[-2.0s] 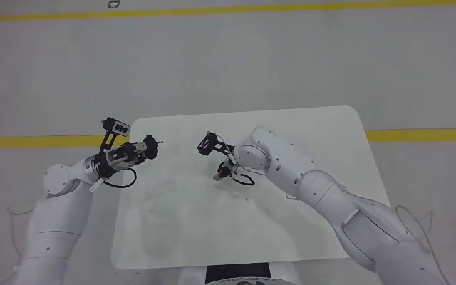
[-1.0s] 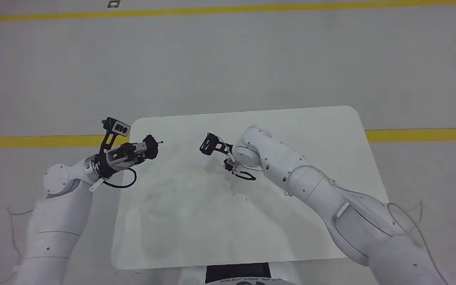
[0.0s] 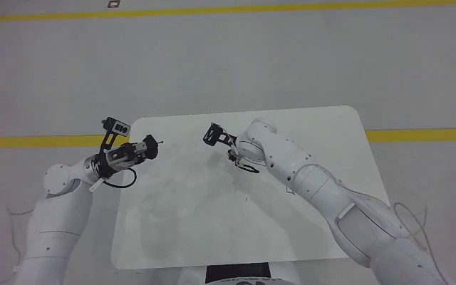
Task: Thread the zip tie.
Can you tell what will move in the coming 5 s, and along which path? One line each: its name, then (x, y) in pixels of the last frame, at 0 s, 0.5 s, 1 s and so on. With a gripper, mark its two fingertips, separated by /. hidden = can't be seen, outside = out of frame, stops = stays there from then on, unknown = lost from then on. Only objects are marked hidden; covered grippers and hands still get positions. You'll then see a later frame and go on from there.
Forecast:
robot's right gripper: (228, 158)/(234, 147) (229, 166)/(234, 156) (225, 175)/(231, 163) (227, 172)/(231, 165) (230, 169)/(230, 169) (224, 163)/(224, 163) (226, 164)/(226, 164) (221, 166)/(221, 166) (218, 169)/(221, 165) (220, 169)/(223, 165) (221, 168)/(227, 160)

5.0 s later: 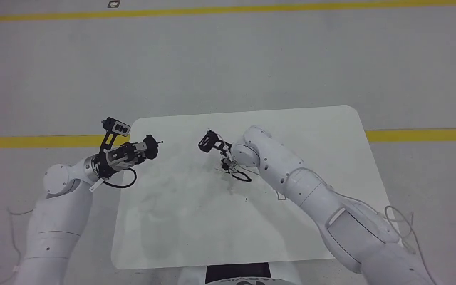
black zip tie: (158, 142) (158, 142) (158, 142) (158, 142) (158, 141) (166, 142) (177, 145) (185, 145) (190, 145) stops
black zip tie: (230, 163) (232, 164) (230, 160) (228, 148) (226, 136) (220, 132) (214, 131) (211, 126) (202, 131) (199, 133) (196, 134)
robot's left gripper: (157, 144)/(157, 144) (157, 144)/(157, 144) (157, 144)/(157, 144) (157, 144)/(157, 144) (157, 144)/(157, 143) (169, 145)/(169, 145) (174, 146)/(174, 146) (185, 146)/(184, 146) (189, 146)/(189, 146) stops
robot's right gripper: (221, 168)/(227, 160) (223, 169)/(229, 161) (225, 163)/(225, 163) (225, 150)/(225, 150) (225, 143)/(225, 143) (218, 135)/(218, 135) (215, 133)/(215, 133) (209, 127)/(209, 126) (200, 132)/(200, 132) (198, 133)/(198, 133) (194, 133)/(194, 133)

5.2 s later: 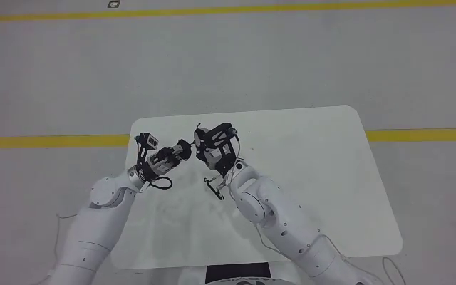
black zip tie: (190, 145) (190, 145) (190, 145) (190, 145) (190, 145) (190, 145) (190, 145) (190, 145) (186, 141) (181, 137) (180, 133)
black zip tie: (195, 134) (196, 133) (196, 134) (194, 135) (194, 136) (195, 136) (195, 137) (196, 137) (191, 133) (185, 127) (182, 123)
robot's left gripper: (189, 146)/(189, 146) (189, 146)/(189, 146) (189, 146)/(189, 146) (189, 146)/(189, 146) (189, 146)/(189, 146) (189, 146)/(189, 146) (189, 146)/(189, 146) (189, 146)/(189, 146) (190, 145)/(189, 145) (180, 139)/(180, 139) (179, 136)/(179, 136)
robot's right gripper: (194, 134)/(194, 134) (195, 132)/(196, 132) (195, 133)/(196, 133) (193, 134)/(193, 134) (194, 136)/(194, 136) (192, 138)/(192, 138) (192, 140)/(192, 140) (182, 150)/(207, 133) (183, 156)/(221, 128) (187, 158)/(221, 124) (187, 159)/(220, 124)

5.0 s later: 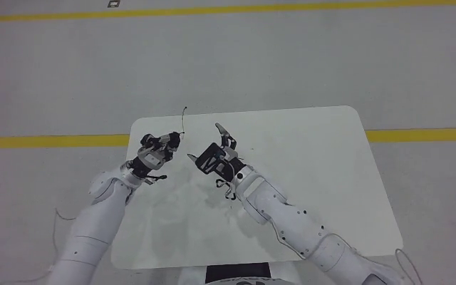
black zip tie: (182, 123) (182, 123) (183, 124) (184, 125) (183, 125) (184, 126) (186, 127) (186, 128) (185, 129) (185, 130) (188, 132)
robot's right gripper: (187, 159)/(220, 124) (187, 162)/(220, 126) (188, 159)/(225, 126) (186, 161)/(223, 127) (185, 153)/(211, 129) (183, 150)/(204, 131) (187, 145)/(197, 134) (191, 140)/(192, 139) (193, 140)/(193, 140) (196, 141)/(196, 140) (199, 140)/(199, 140)

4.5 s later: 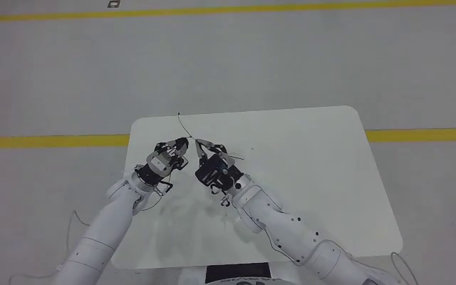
black zip tie: (185, 130) (188, 132) (190, 134) (192, 136) (194, 136) (196, 136) (198, 136) (200, 136) stops
robot's right gripper: (196, 141)/(196, 140) (199, 140)/(199, 140) (203, 140)/(203, 139) (206, 139)/(206, 139) (207, 139)/(208, 138) (209, 138)/(210, 137) (212, 138)/(212, 137) (214, 137)/(214, 137) stops

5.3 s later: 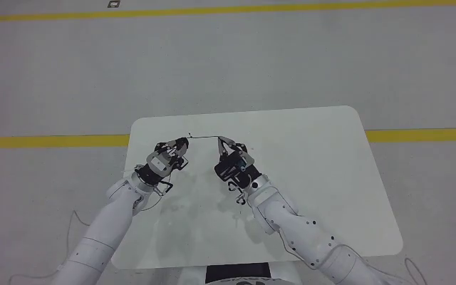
black zip tie: (187, 138) (187, 138) (187, 138) (187, 138) (187, 137) (186, 136) (184, 135) (182, 133) stops
robot's left gripper: (187, 140)/(186, 140) (187, 140)/(186, 140) (187, 140)/(186, 140) (187, 140)/(186, 140) (187, 140)/(186, 140) (187, 140)/(186, 140) (184, 138)/(183, 137) (181, 136)/(181, 136) stops
robot's right gripper: (218, 138)/(219, 137) (219, 138)/(220, 137) (221, 137)/(221, 137) (223, 137)/(223, 136) (226, 136)/(227, 135) (215, 147)/(244, 126) (222, 148)/(262, 120) stops

